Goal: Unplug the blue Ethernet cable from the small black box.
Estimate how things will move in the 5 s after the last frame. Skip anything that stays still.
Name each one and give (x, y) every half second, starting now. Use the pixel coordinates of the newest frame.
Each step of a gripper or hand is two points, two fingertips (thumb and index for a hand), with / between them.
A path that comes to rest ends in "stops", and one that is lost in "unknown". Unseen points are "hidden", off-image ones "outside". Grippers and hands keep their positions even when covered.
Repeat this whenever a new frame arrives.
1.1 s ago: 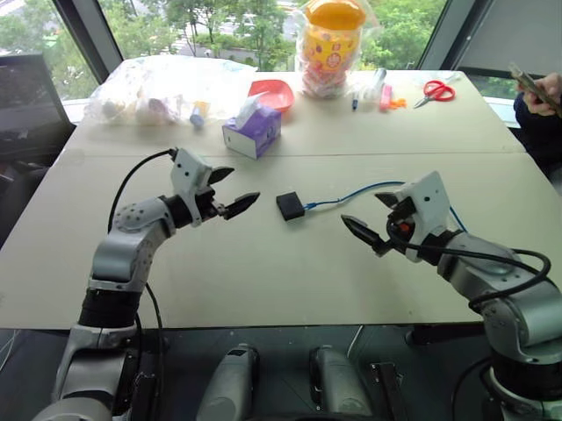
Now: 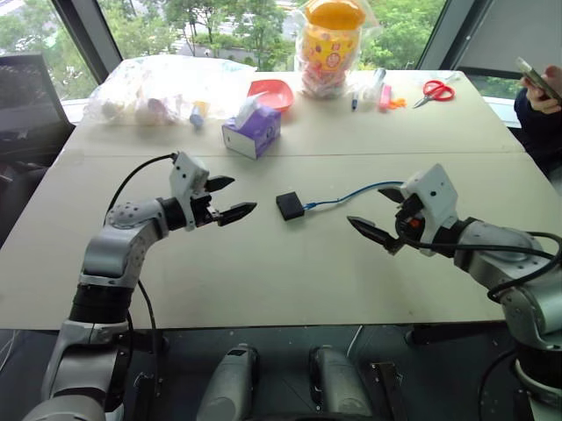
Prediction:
small black box: (290, 206) (288, 206) (284, 206) (281, 202) (279, 191) (277, 179) (271, 180) (265, 182) (267, 181) stops
blue Ethernet cable: (407, 205) (405, 205) (402, 204) (399, 205) (397, 211) (395, 216) (394, 216) (391, 214) (393, 214) stops
left gripper: (234, 180)/(257, 203) (235, 183)/(254, 209) (234, 182)/(253, 208) (238, 181)/(257, 206) (259, 175)/(273, 196) (280, 169)/(289, 186) (286, 177)/(290, 182) (281, 178)/(284, 182) (283, 178)/(287, 182) (285, 179)/(288, 184) (285, 183)/(288, 187)
right gripper: (378, 189)/(346, 217) (350, 186)/(329, 215) (316, 191)/(306, 219) (307, 191)/(299, 213) (303, 187)/(298, 201) (299, 182)/(297, 190) (301, 178)/(294, 198) (306, 172)/(291, 213) (296, 181)/(286, 201) (290, 190)/(286, 199) (287, 194)/(283, 202)
human hand: (542, 76)/(522, 80) (536, 77)/(518, 83) (529, 76)/(512, 81) stops

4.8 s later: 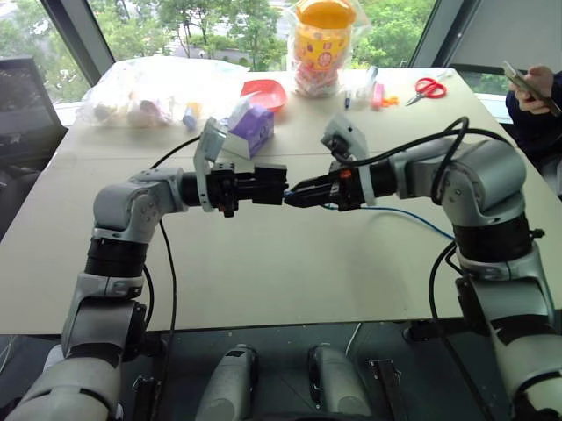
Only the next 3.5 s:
small black box: (270, 184) (267, 186) (256, 197) (262, 197) (287, 199) (289, 205) (282, 211) (284, 211)
blue Ethernet cable: (394, 217) (393, 220) (405, 224) (422, 214) (426, 211) stops
left gripper: (285, 182)/(289, 186) (284, 184)/(287, 189) (273, 198)/(275, 203) (277, 197)/(279, 202) (297, 194)/(302, 201) (296, 196)/(303, 207) (274, 198)/(292, 223) (256, 203)/(270, 231)
right gripper: (287, 193)/(284, 201) (286, 195)/(281, 204) (302, 201)/(298, 208) (321, 179)/(318, 185) (354, 160)/(333, 168) (394, 150)/(360, 153) (399, 161)/(364, 167) (397, 175)/(363, 190)

